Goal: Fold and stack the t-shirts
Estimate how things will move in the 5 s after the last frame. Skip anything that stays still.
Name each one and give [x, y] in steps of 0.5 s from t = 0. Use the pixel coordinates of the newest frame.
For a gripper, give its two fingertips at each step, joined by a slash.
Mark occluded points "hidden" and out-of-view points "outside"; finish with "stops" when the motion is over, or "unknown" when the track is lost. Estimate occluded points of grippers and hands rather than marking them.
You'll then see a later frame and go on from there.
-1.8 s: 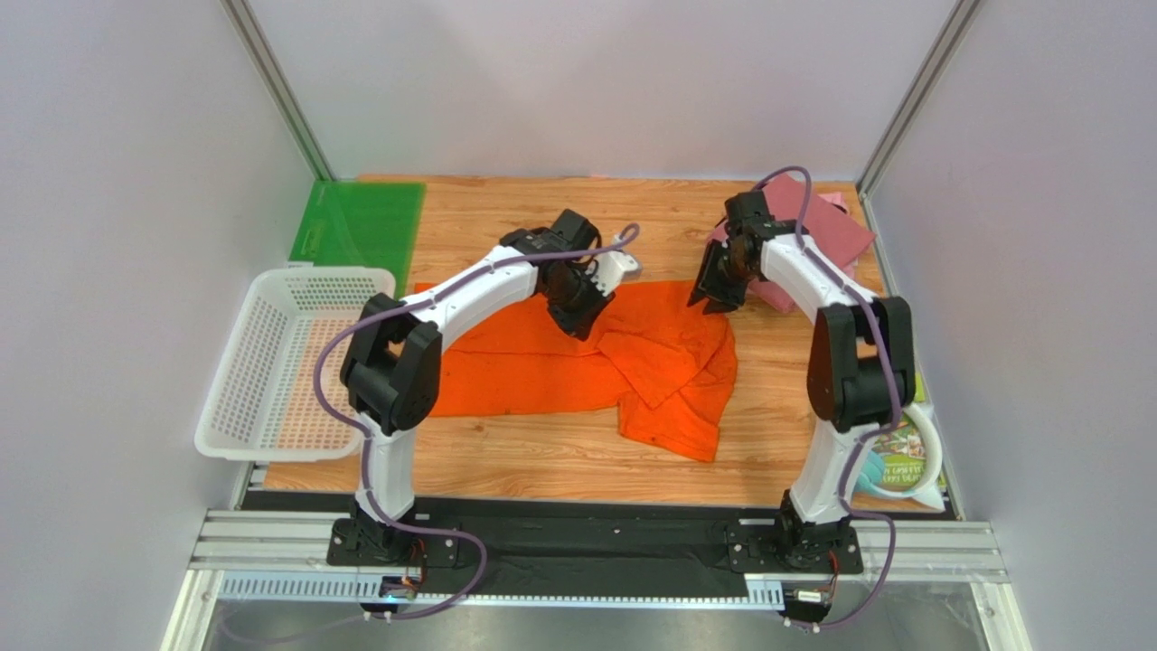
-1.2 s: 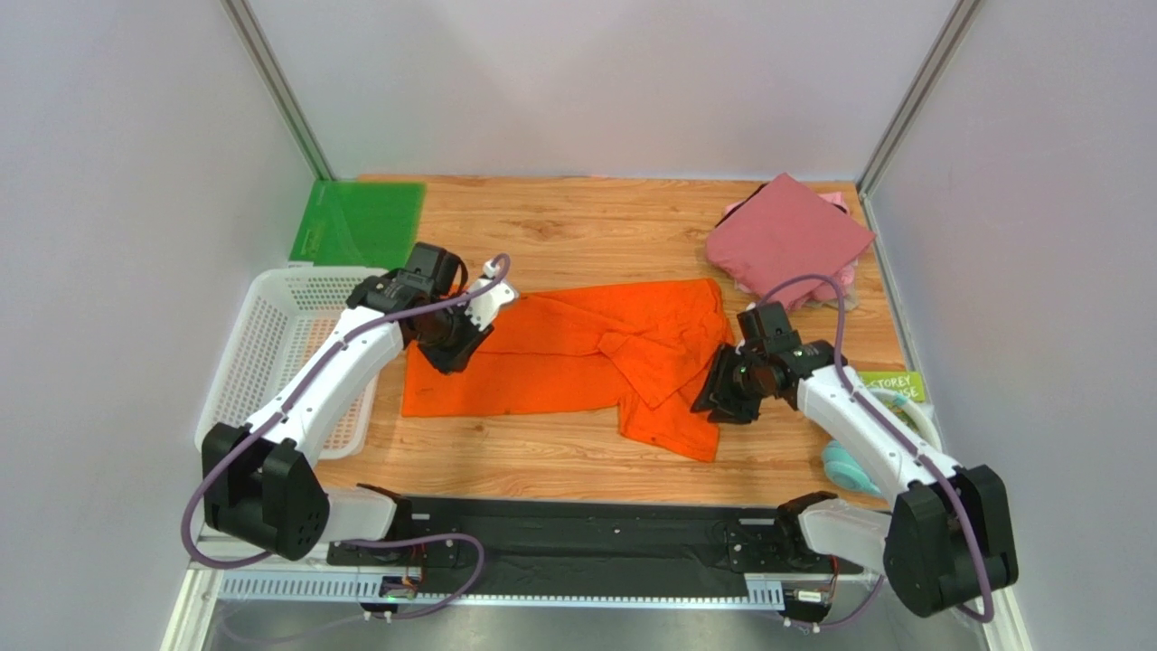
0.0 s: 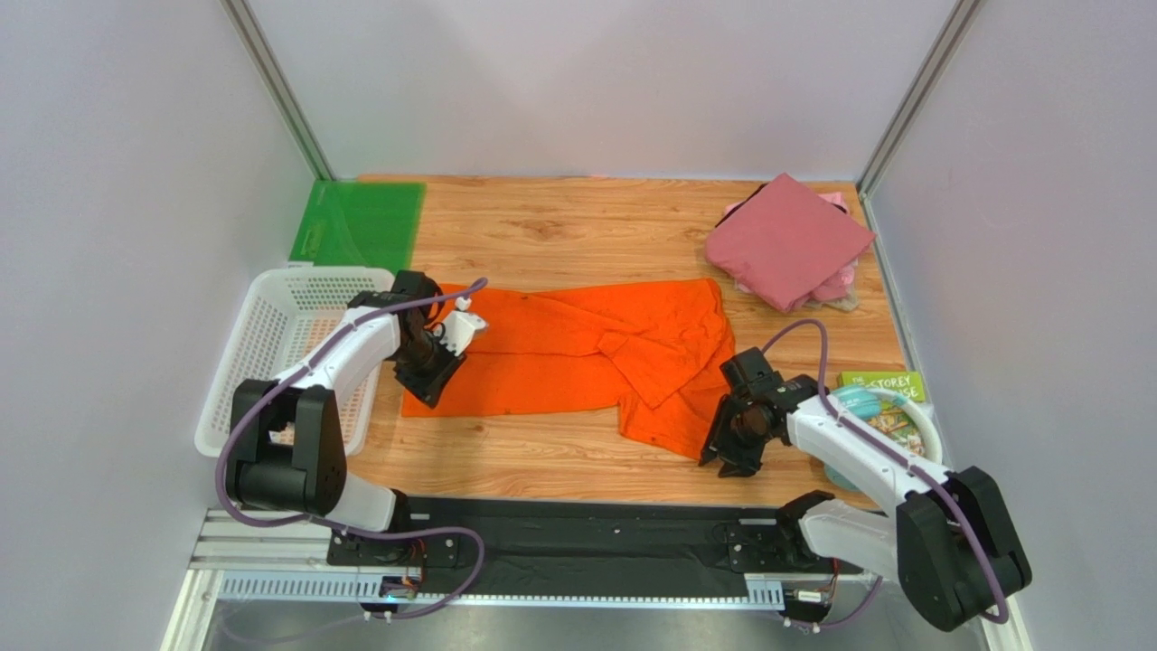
robot's left gripper: [429, 401]/[435, 406] [426, 400]/[432, 406] [421, 409]/[429, 416] [403, 406]/[420, 420] [406, 412]/[414, 418] [411, 409]/[411, 409] stops
robot's right gripper: [701, 464]/[719, 473] [697, 447]/[714, 455] [698, 446]/[712, 452] [695, 446]/[709, 452] [696, 443]/[707, 448] [704, 447]/[704, 447] [709, 446]/[714, 448] [701, 458]/[716, 465] [702, 458]/[714, 463] [701, 454]/[702, 455] [714, 451]/[714, 451]

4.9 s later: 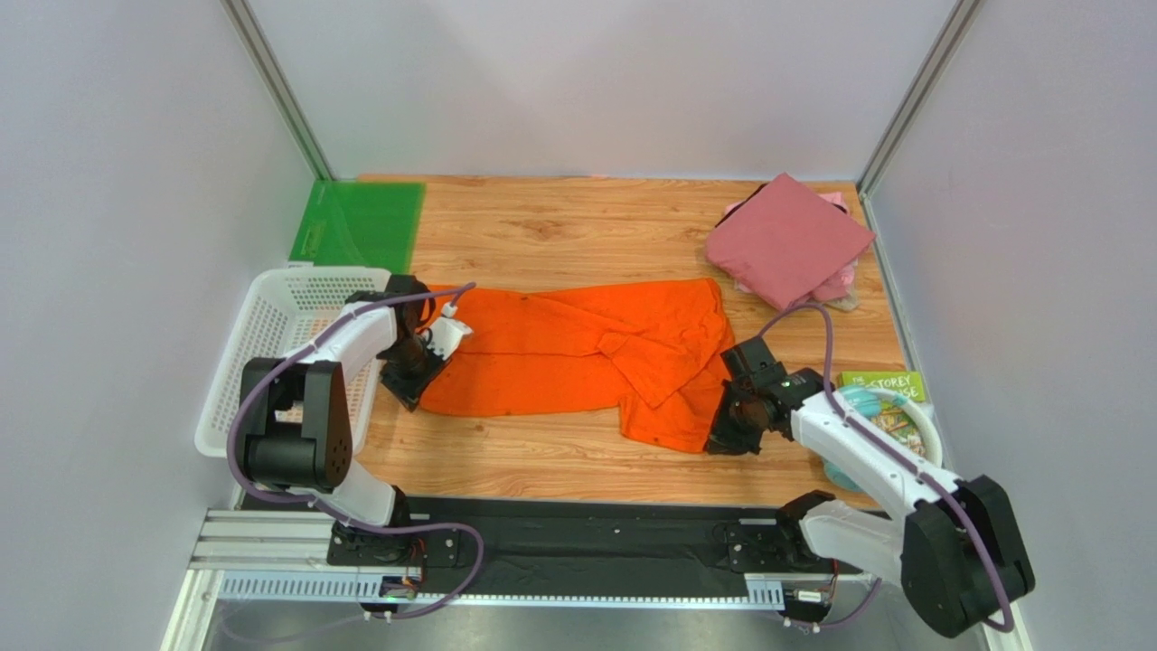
orange t-shirt: [582, 358] [593, 371] [595, 381] [586, 364] [582, 362] [582, 358] [577, 355] stops
robot's left gripper: [413, 409]/[413, 409] [409, 402]/[409, 402] [406, 400]/[406, 400] [415, 351]/[415, 351] [419, 351]/[419, 351] [422, 347]/[422, 347] [424, 332]/[424, 332] [421, 341]/[421, 341] [401, 309]/[413, 321] [425, 308]/[436, 318] [442, 342]/[453, 350]
robot's right gripper: [709, 450]/[709, 450] [725, 464]/[726, 464] [736, 463]/[736, 463] [731, 398]/[731, 398] [725, 351]/[725, 351] [718, 326]/[718, 326] [717, 328]/[717, 328] [713, 306]/[726, 313] [719, 287]/[739, 297] [689, 335]/[707, 342] [668, 344]/[683, 349]

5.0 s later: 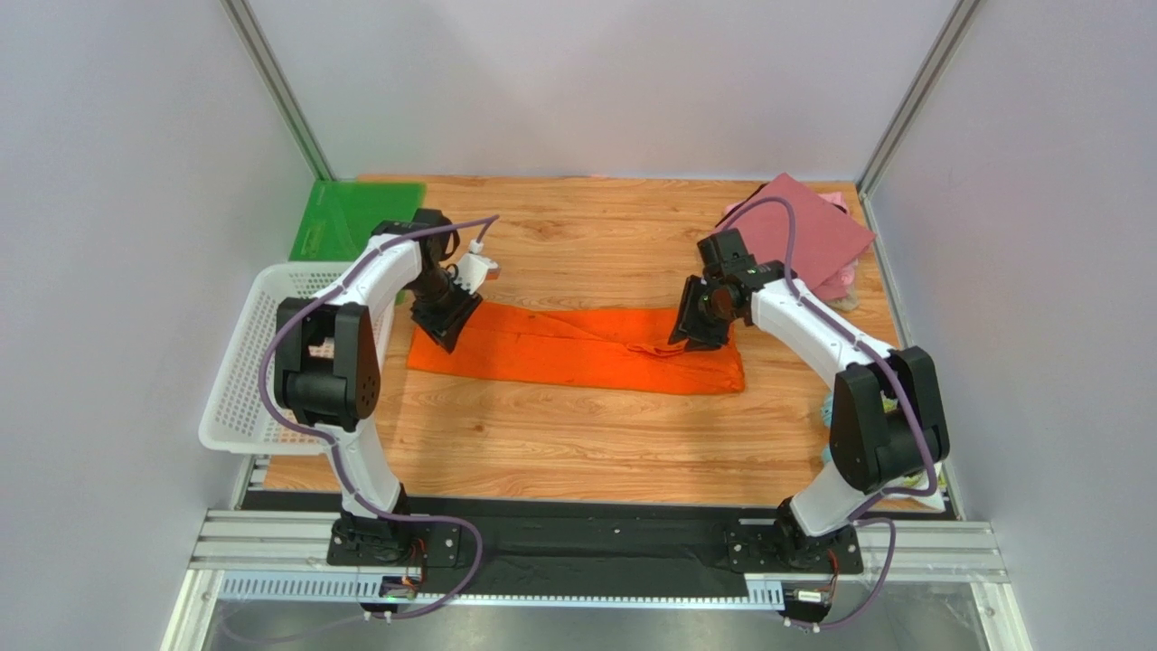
robot's right gripper: [670, 342]/[685, 347] [657, 356]/[670, 360] [645, 330]/[657, 334] [646, 294]/[657, 298] [662, 316]/[674, 319] [663, 346]/[674, 348] [659, 348]/[668, 350] [654, 334]/[661, 335] [645, 321]/[654, 323] [670, 271]/[686, 278] [671, 349]/[681, 361]

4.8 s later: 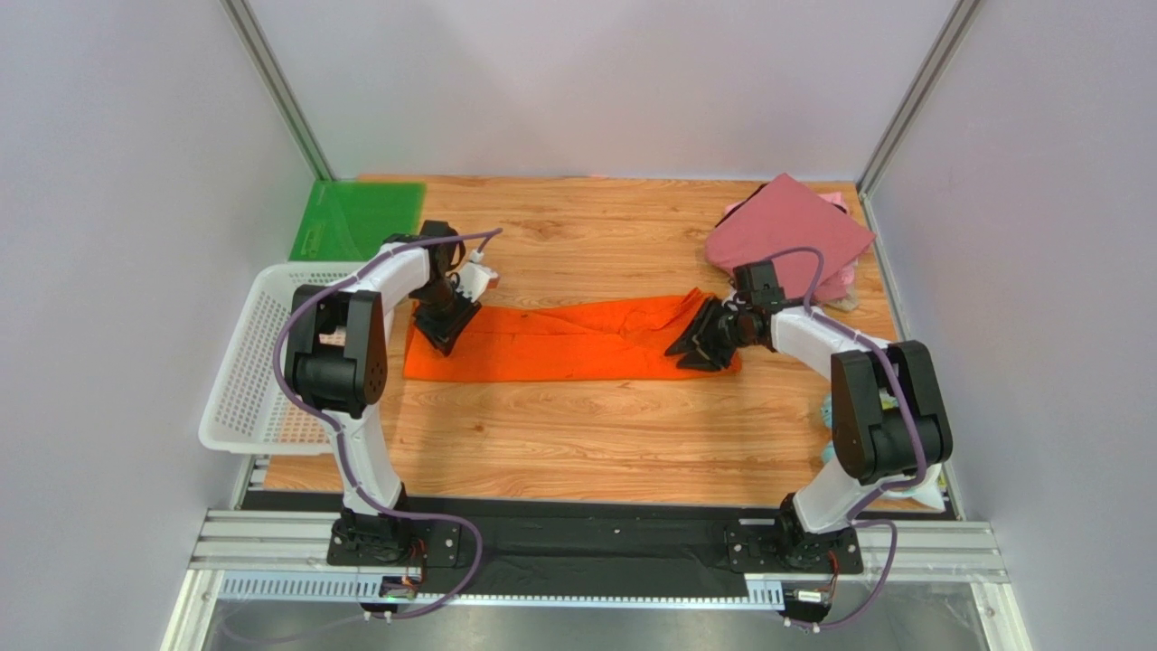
orange t-shirt: [575, 342] [575, 342] [575, 342] [575, 342] [575, 342] [575, 342] [575, 342] [575, 342] [573, 342] [562, 345] [550, 334]
robot's left gripper: [440, 347]/[449, 354] [438, 350]/[447, 356] [436, 351]/[445, 357] [439, 339]/[447, 345] [448, 329]/[457, 336] [432, 333]/[440, 341] [432, 313]/[440, 322] [432, 334]/[439, 342] [433, 357]/[439, 366] [466, 398]/[470, 408] [484, 407]/[488, 416]
robot's right gripper: [667, 351]/[678, 361] [679, 357]/[688, 369] [698, 341]/[709, 353] [660, 333]/[672, 342] [685, 340]/[700, 346] [696, 350]/[712, 354] [697, 357]/[712, 361] [697, 357]/[712, 361] [694, 335]/[709, 338] [674, 299]/[687, 302] [655, 256]/[665, 261]

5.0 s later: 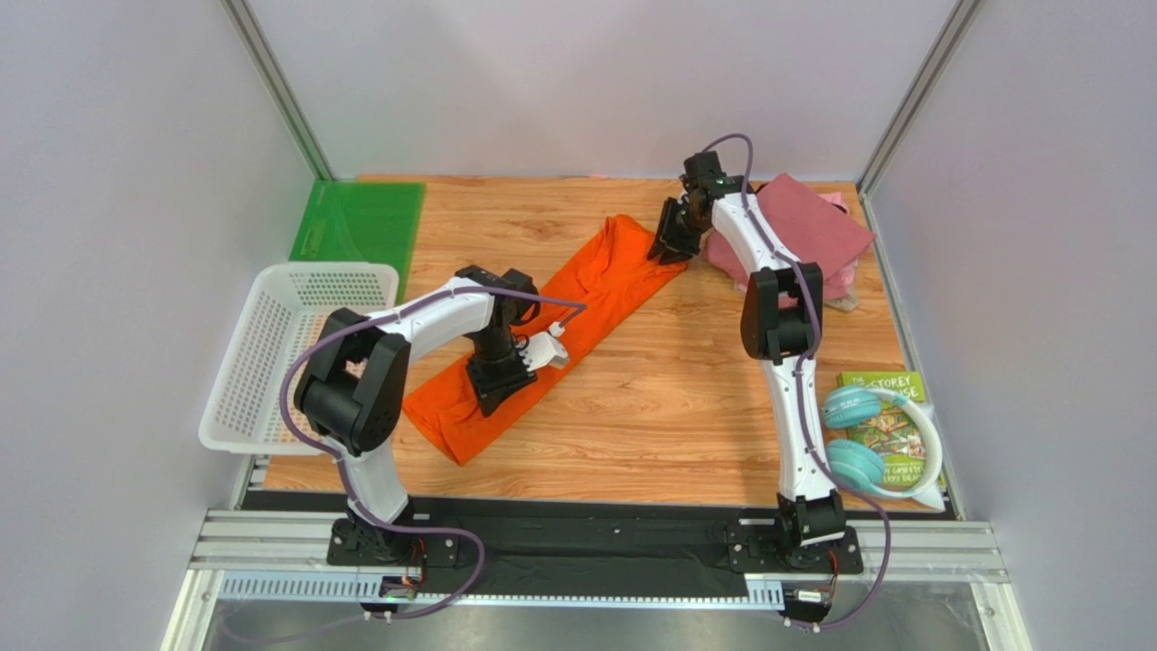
orange t-shirt: [550, 335] [562, 326] [564, 324] [567, 335] [582, 343] [591, 345] stops
robot's left gripper: [484, 407]/[488, 416] [454, 371]/[460, 379] [447, 382]/[453, 389] [463, 402]/[467, 408] [532, 426]/[535, 432] [563, 440]/[565, 445] [495, 298]/[499, 302] [489, 338]/[494, 340] [482, 337]/[487, 339] [462, 327]/[467, 329] [467, 323]/[472, 325]
robot's right gripper: [654, 258]/[664, 263] [670, 216]/[684, 226] [619, 233]/[634, 239] [642, 280]/[655, 286] [660, 253]/[673, 260] [661, 252]/[672, 260] [636, 296]/[653, 300] [589, 423]/[606, 418] [563, 444]/[578, 438] [541, 462]/[555, 455] [552, 443]/[565, 437]

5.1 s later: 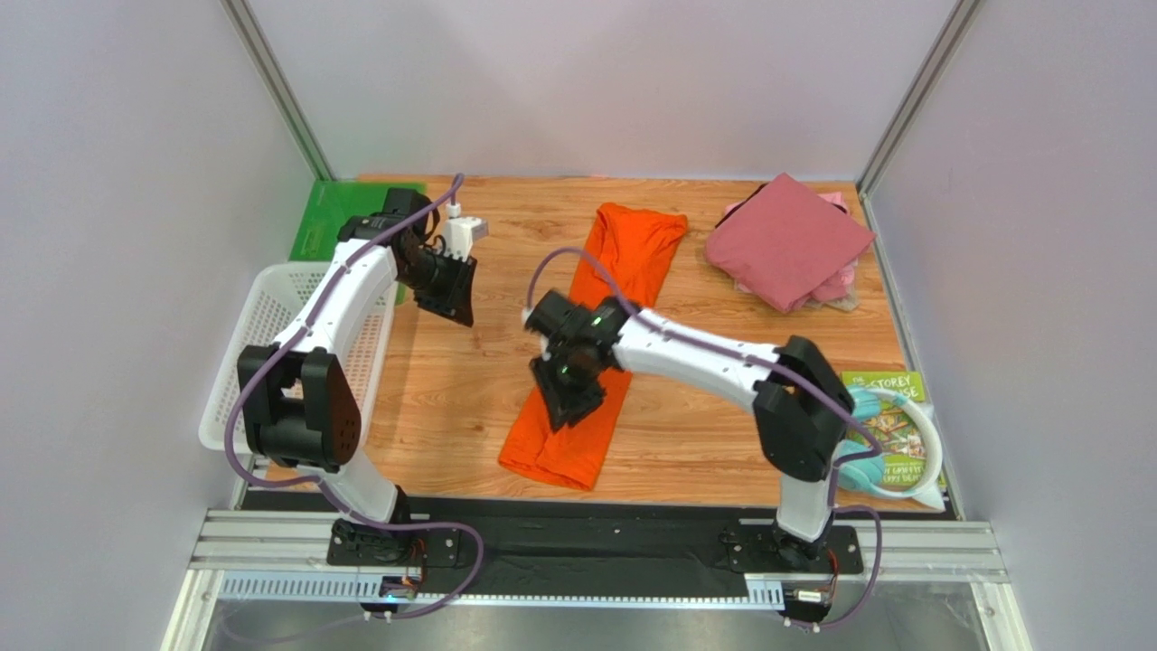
robot's left gripper: [468, 322]/[473, 324] [542, 369]/[545, 373] [555, 404]/[558, 408] [560, 426]/[562, 430] [588, 442]/[589, 445] [601, 421]/[602, 423] [514, 324]/[528, 347] [525, 433]/[532, 445] [534, 455]/[541, 465] [538, 458]/[557, 478] [540, 475]/[562, 492]
robot's right gripper: [556, 428]/[570, 422] [616, 266]/[628, 272] [634, 258]/[645, 266] [624, 252]/[634, 261] [609, 223]/[629, 253] [611, 223]/[631, 253] [634, 231]/[673, 250] [656, 447]/[696, 457] [637, 461]/[672, 473] [630, 468]/[661, 479] [629, 466]/[653, 476]

